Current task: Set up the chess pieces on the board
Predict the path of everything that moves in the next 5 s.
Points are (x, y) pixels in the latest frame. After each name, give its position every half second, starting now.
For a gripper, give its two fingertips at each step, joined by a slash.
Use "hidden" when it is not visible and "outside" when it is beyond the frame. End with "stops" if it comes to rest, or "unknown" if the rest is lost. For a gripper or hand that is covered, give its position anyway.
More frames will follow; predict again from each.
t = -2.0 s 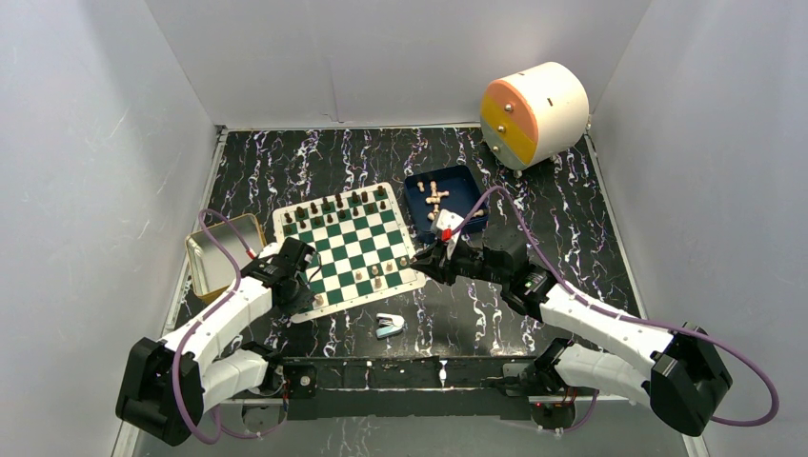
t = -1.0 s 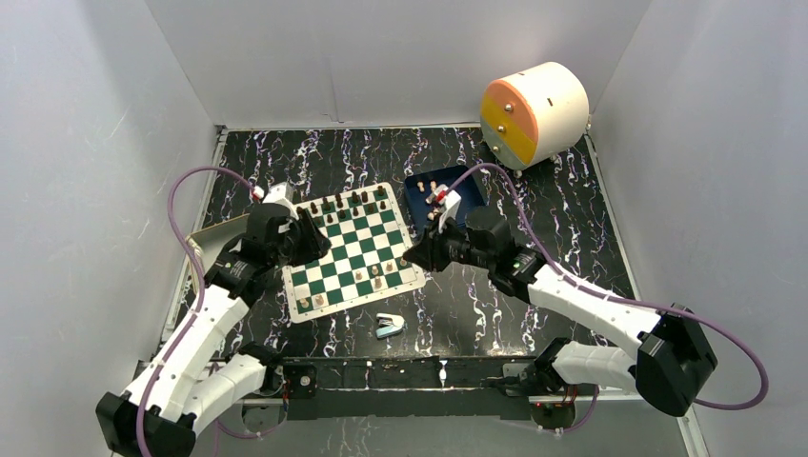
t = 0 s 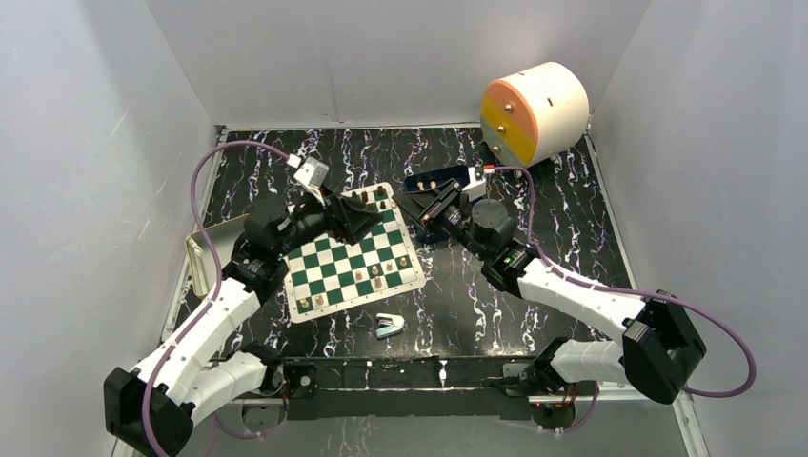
robot's left gripper: (367, 204)/(383, 215) (386, 198)/(400, 208) (389, 191)/(400, 199) (393, 192)/(403, 199) (399, 197)/(402, 200) (392, 210)/(396, 212) (352, 237)/(356, 238) (334, 270)/(338, 271) (340, 282)/(344, 282) stops
robot's right gripper: (395, 195)/(397, 198) (395, 191)/(396, 194) (395, 190)/(396, 193) (396, 189)/(397, 192) (398, 192)/(399, 196) (403, 215)/(409, 226) (426, 238)/(446, 243) (434, 251)/(459, 250) (440, 250)/(465, 248) stops

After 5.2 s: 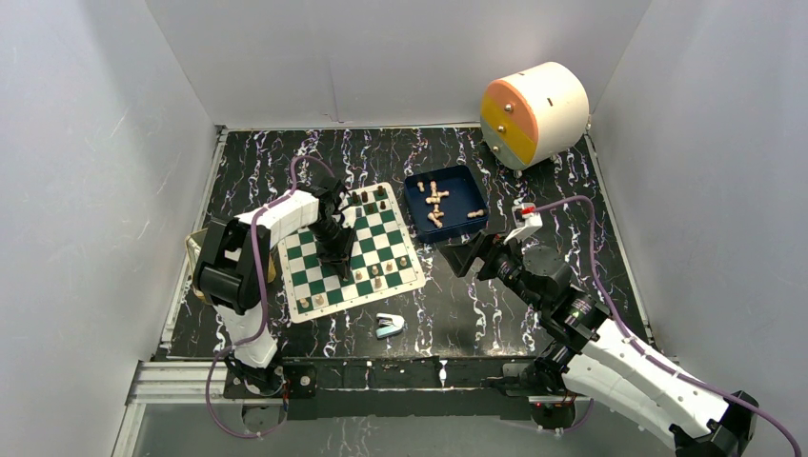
robot's left gripper: (344, 278)/(348, 278) (345, 279)/(349, 279) (343, 279)/(350, 279) (340, 263)/(353, 265) (334, 207)/(366, 213) (303, 245)/(338, 251) stops
robot's right gripper: (442, 246)/(469, 244) (442, 247)/(469, 244) (441, 247)/(468, 244) (437, 250)/(464, 247) (443, 234)/(479, 230) (445, 212)/(461, 208) (436, 187)/(446, 184) (434, 199)/(444, 192) (427, 201)/(434, 193) (429, 208)/(436, 199) (432, 209)/(435, 204)

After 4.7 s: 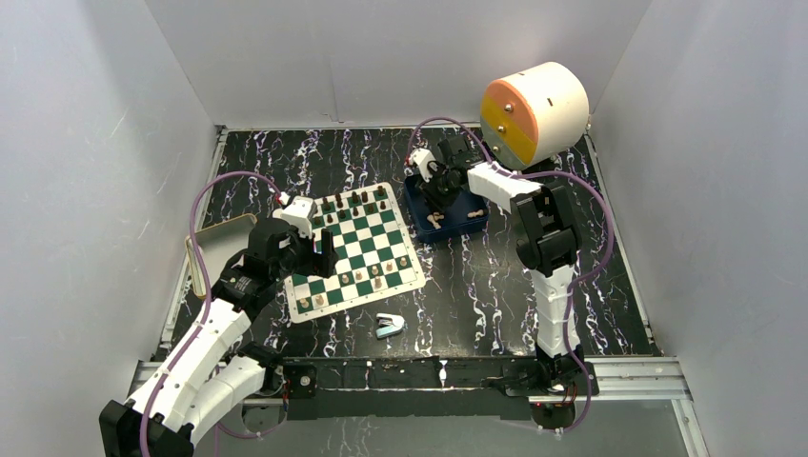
light wooden chess piece: hidden hidden (431, 194) (420, 208) (399, 234) (396, 234) (395, 235) hidden hidden hidden hidden
robot's left gripper: (307, 248)/(338, 255) (308, 248)/(337, 255) (309, 248)/(338, 252) (354, 228)/(373, 224) (380, 226)/(393, 219) (392, 231)/(401, 226) (399, 233)/(403, 231) (389, 236)/(394, 236) (389, 248)/(394, 251) (404, 263)/(409, 266) (396, 271)/(401, 274)
robot's right gripper: (430, 210)/(436, 202) (433, 207)/(436, 203) (435, 201)/(438, 197) (423, 217)/(426, 212) (397, 240)/(399, 234) (398, 239)/(401, 233) (398, 242)/(403, 231) (405, 244)/(429, 219) (437, 221)/(469, 211) (454, 212)/(483, 209) (458, 207)/(488, 203)

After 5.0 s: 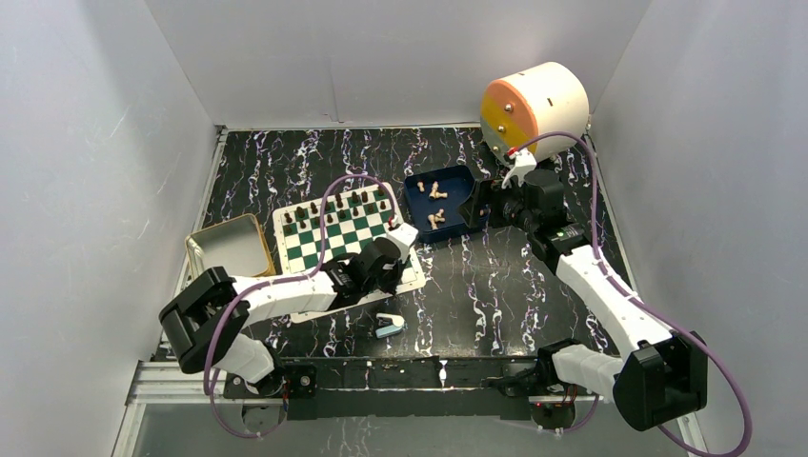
robot's left gripper: (395, 271)/(400, 274) (394, 273)/(399, 276) (393, 273)/(398, 276) (392, 274)/(397, 277) (389, 274)/(397, 278) (390, 269)/(400, 274) (390, 235)/(415, 244) (357, 224)/(389, 237) (330, 240)/(364, 255) stops
robot's right gripper: (458, 207)/(488, 203) (459, 206)/(489, 202) (459, 206)/(490, 202) (459, 207)/(489, 202) (458, 205)/(488, 201) (456, 206)/(485, 201) (453, 208)/(481, 206) (448, 189)/(465, 185) (439, 196)/(446, 189) stops

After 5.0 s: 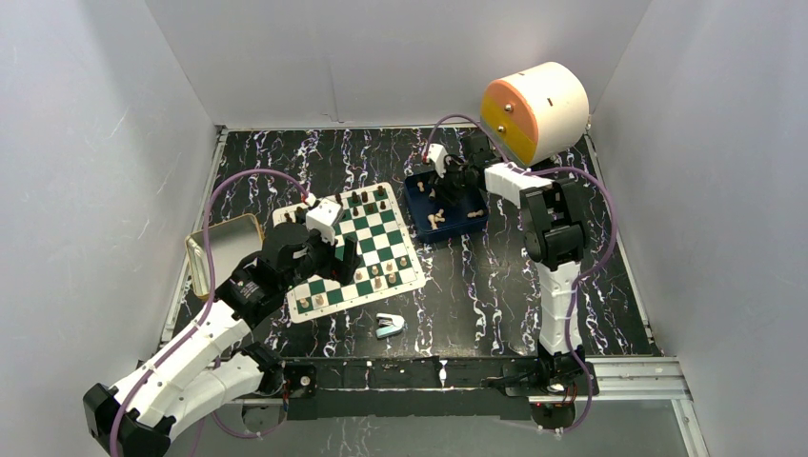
light wooden chess piece: (434, 188) (434, 188) hidden hidden hidden (399, 263) (394, 263) (388, 263) (388, 251) (389, 239) (389, 234)
robot's left gripper: (330, 242)/(361, 257) (327, 239)/(355, 253) (323, 237)/(351, 250) (329, 236)/(357, 249) (377, 242)/(387, 270) (396, 243)/(399, 273) (401, 255)/(400, 277) (400, 260)/(400, 270) (396, 246)/(399, 254) (389, 234)/(393, 241) (387, 229)/(392, 236)
robot's right gripper: (436, 200)/(441, 189) (439, 198)/(440, 194) (444, 193)/(446, 189) (440, 183)/(444, 182) (422, 209)/(426, 209) (402, 259)/(404, 258) (395, 265)/(397, 264) (393, 265)/(396, 264) (390, 249)/(396, 248) (393, 235)/(399, 237) (394, 229)/(397, 230)

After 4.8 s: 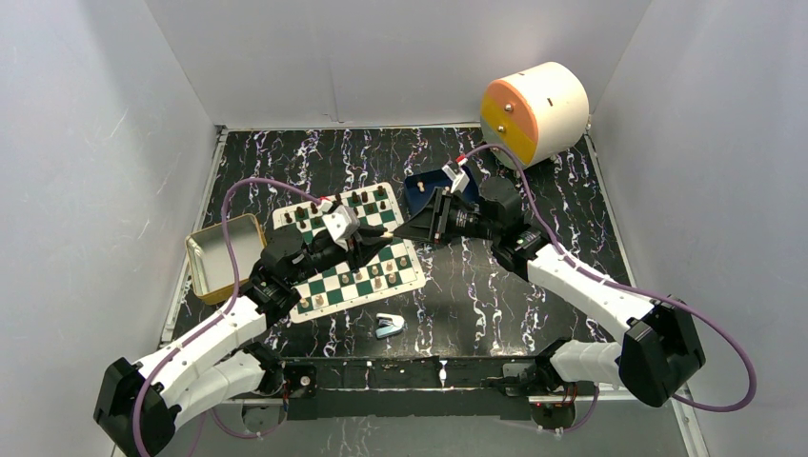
light wooden chess piece: (389, 234) hidden hidden hidden hidden hidden hidden (407, 274) stops
robot's left gripper: (388, 231)/(392, 237) (387, 229)/(392, 236) (368, 224)/(390, 258) (337, 232)/(363, 267) (306, 226)/(341, 256) stops
robot's right gripper: (394, 231)/(398, 232) (395, 229)/(397, 230) (410, 234)/(413, 234) (417, 256)/(421, 256) (407, 268)/(411, 266) (406, 274)/(410, 272) (409, 272)/(413, 270) (403, 267)/(407, 265) (403, 268)/(408, 267) (403, 270)/(409, 268) (392, 267)/(412, 260)

